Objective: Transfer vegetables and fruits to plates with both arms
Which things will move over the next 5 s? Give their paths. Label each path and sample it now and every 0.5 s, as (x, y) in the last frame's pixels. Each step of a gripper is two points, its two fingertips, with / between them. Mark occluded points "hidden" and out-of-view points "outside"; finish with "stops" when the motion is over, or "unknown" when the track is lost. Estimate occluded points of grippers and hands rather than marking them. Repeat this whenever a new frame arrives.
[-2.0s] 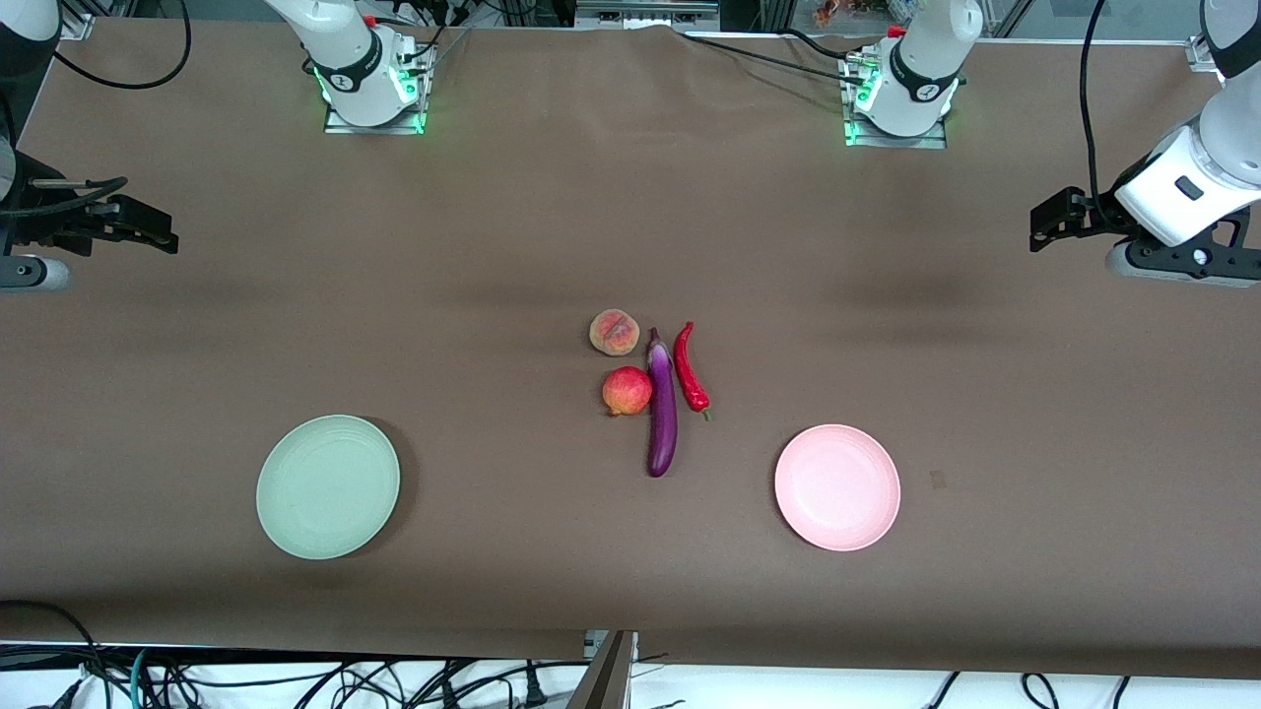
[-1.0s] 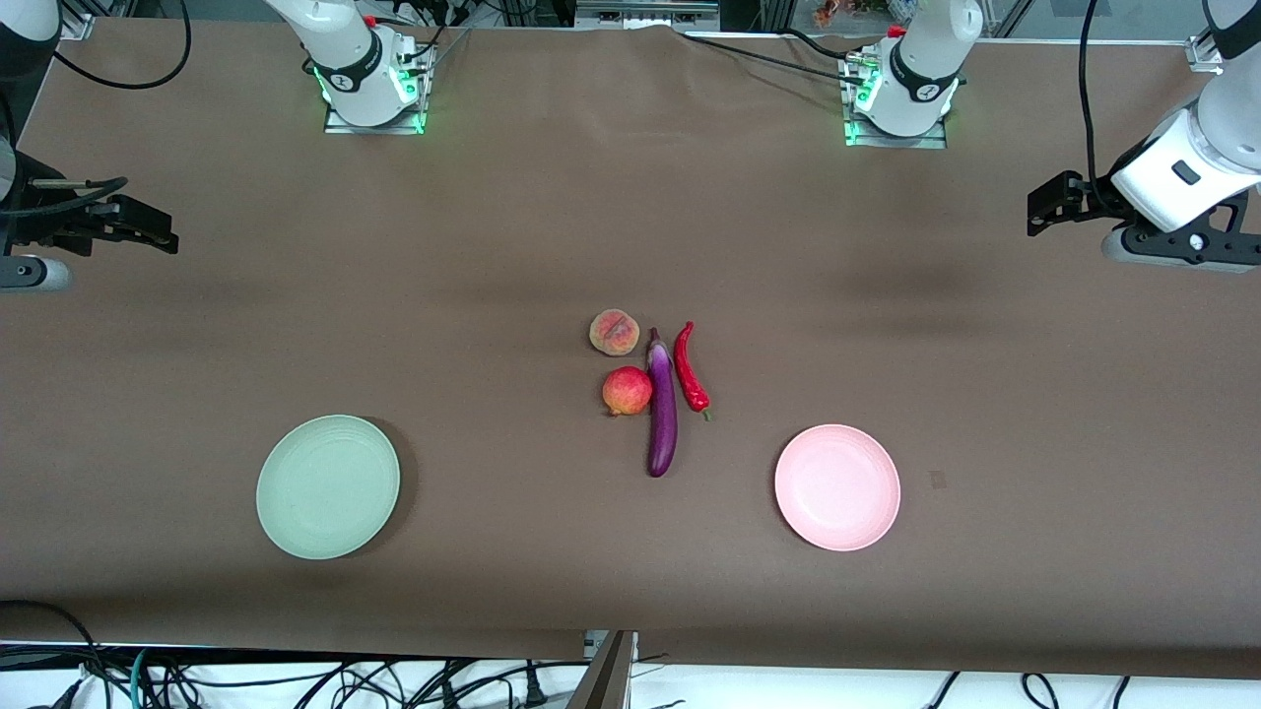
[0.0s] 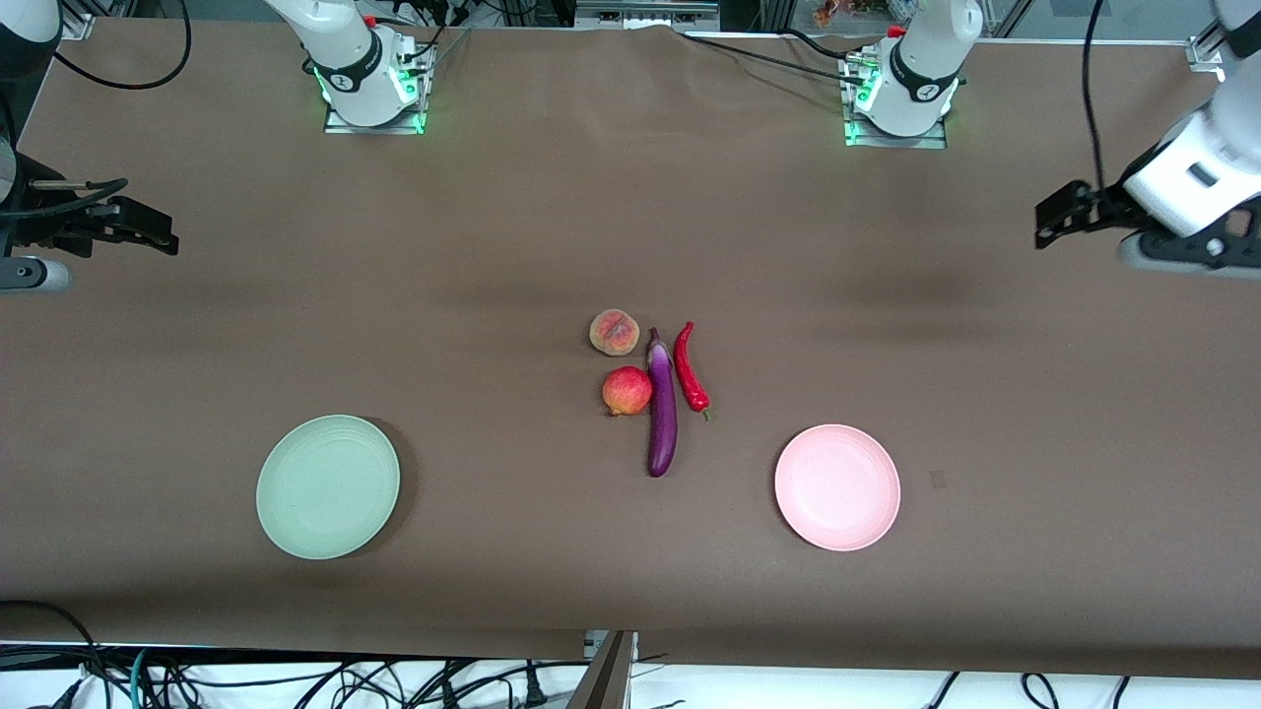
red chili pepper: (688, 370) (688, 370) (688, 370) (688, 370) (688, 370) (692, 371) (698, 373) (704, 374) (757, 407) (819, 446) (823, 479)
robot's left gripper: (1039, 241)/(1119, 247) (1007, 252)/(1085, 261) (965, 257)/(1039, 266) (825, 346)/(884, 333) (709, 402)/(750, 376) (691, 396)/(724, 378) (687, 398)/(719, 380) (701, 401)/(716, 393) (808, 445)/(825, 441) (847, 481)/(867, 480) (822, 503)/(860, 501)
robot's right gripper: (93, 250)/(172, 248) (111, 265)/(186, 262) (141, 292)/(211, 288) (197, 321)/(262, 313) (330, 367)/(387, 365) (451, 365)/(505, 363) (524, 352)/(576, 354) (562, 342)/(613, 347) (575, 342)/(625, 348) (588, 340)/(637, 345) (594, 340)/(637, 344)

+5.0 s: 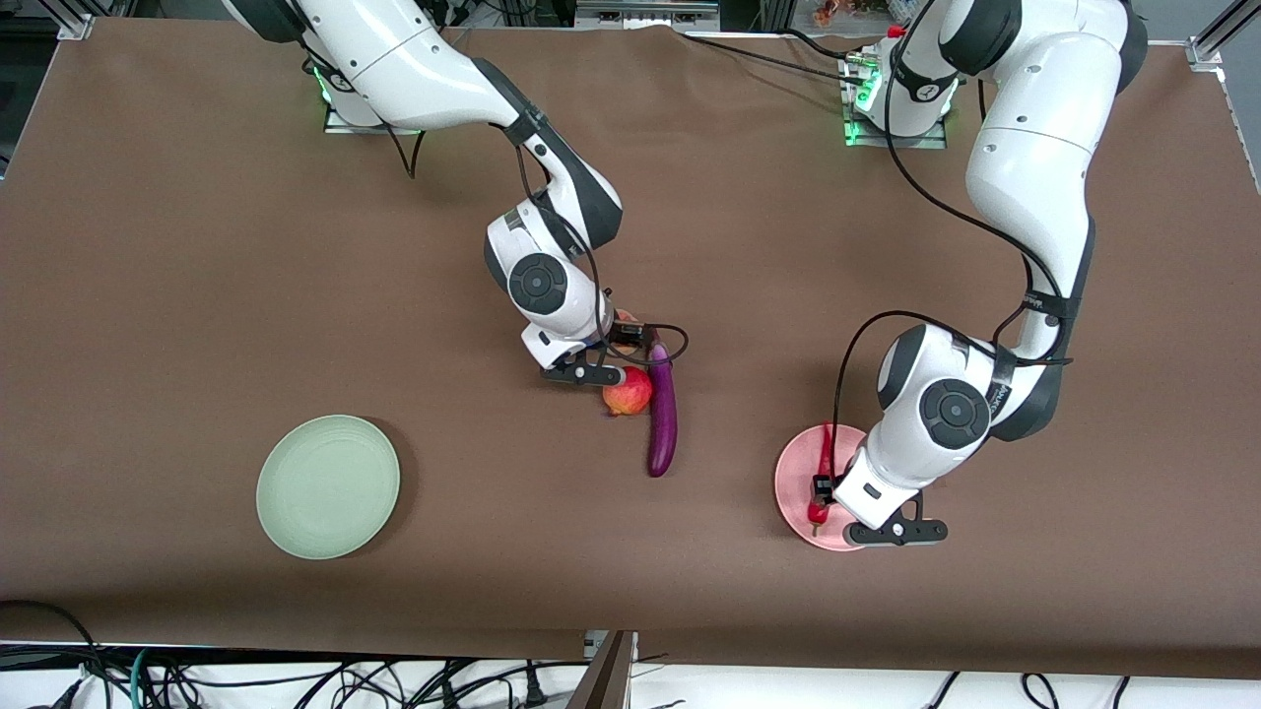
peach: (621, 331) (562, 348) (411, 402) (302, 445) (286, 458) (291, 464) hidden (292, 465) stops
purple eggplant: (662, 404) (662, 404) (662, 404) (662, 404) (660, 404) (660, 404) (658, 404) (660, 404) (689, 413) (773, 433) (847, 462)
robot's left gripper: (823, 502)/(858, 501) (821, 486)/(878, 484) (736, 419)/(792, 421) (688, 438)/(730, 442) (656, 431)/(695, 433) (658, 439)/(698, 440) (643, 437)/(678, 439) (650, 439)/(668, 440) (671, 447)/(689, 447) (755, 468)/(775, 469) (843, 499)/(864, 500)
robot's right gripper: (594, 340)/(637, 344) (541, 355)/(588, 359) (377, 417)/(427, 414) (262, 459)/(310, 448) (266, 467)/(313, 455) (274, 483)/(329, 467) (344, 468)/(395, 458) (443, 434)/(495, 437) (514, 410)/(566, 417) (581, 386)/(633, 394) (597, 383)/(648, 389)

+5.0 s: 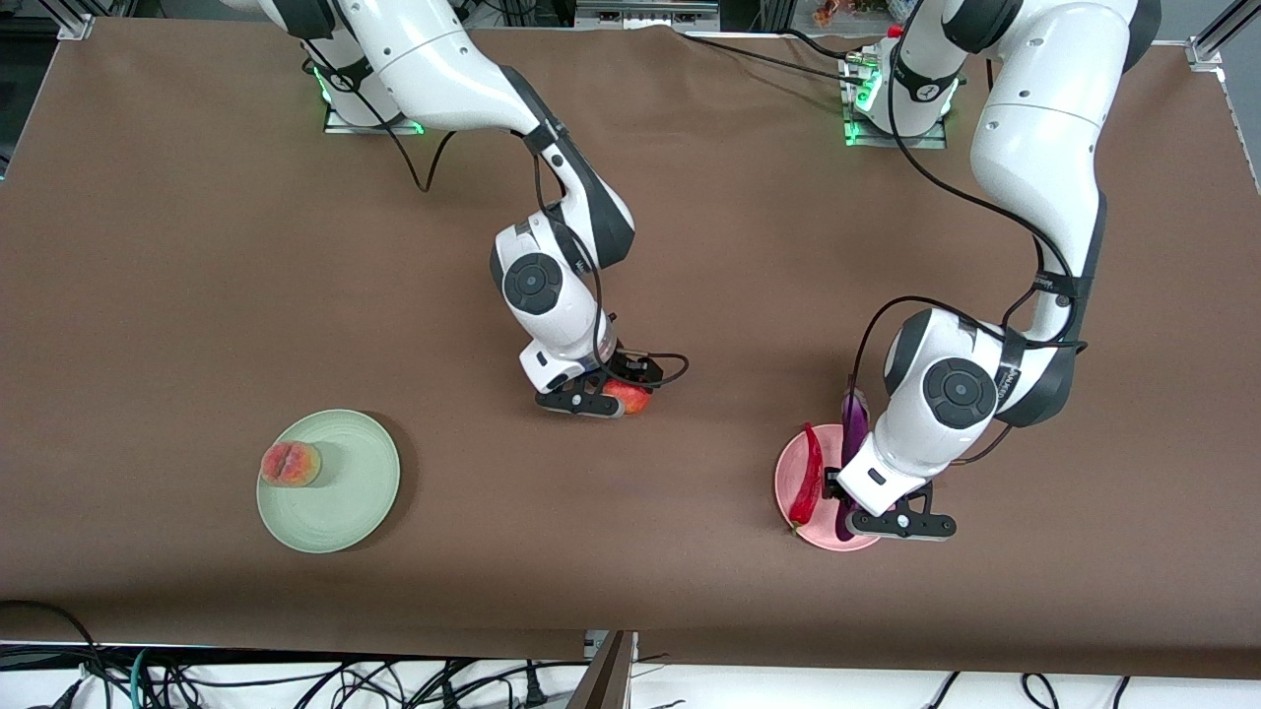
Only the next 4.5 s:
red pomegranate: (627, 390) (622, 395) (567, 421) (462, 447) (359, 463) (337, 466) stops
robot's left gripper: (843, 500)/(864, 501) (836, 502)/(860, 504) (853, 509)/(913, 511) (885, 440)/(955, 442) (916, 315)/(995, 325) (1020, 270)/(1100, 290) (1033, 271)/(1114, 290) (1033, 260)/(1113, 272) (1025, 262)/(1107, 275) (1025, 278)/(1108, 292)
robot's right gripper: (598, 383)/(648, 389) (608, 392)/(652, 397) (575, 411)/(620, 416) (423, 458)/(471, 455) (333, 468)/(379, 454) (312, 474)/(356, 459) (286, 478)/(341, 456) (215, 414)/(279, 395) (158, 298)/(234, 289) (95, 233)/(174, 229)

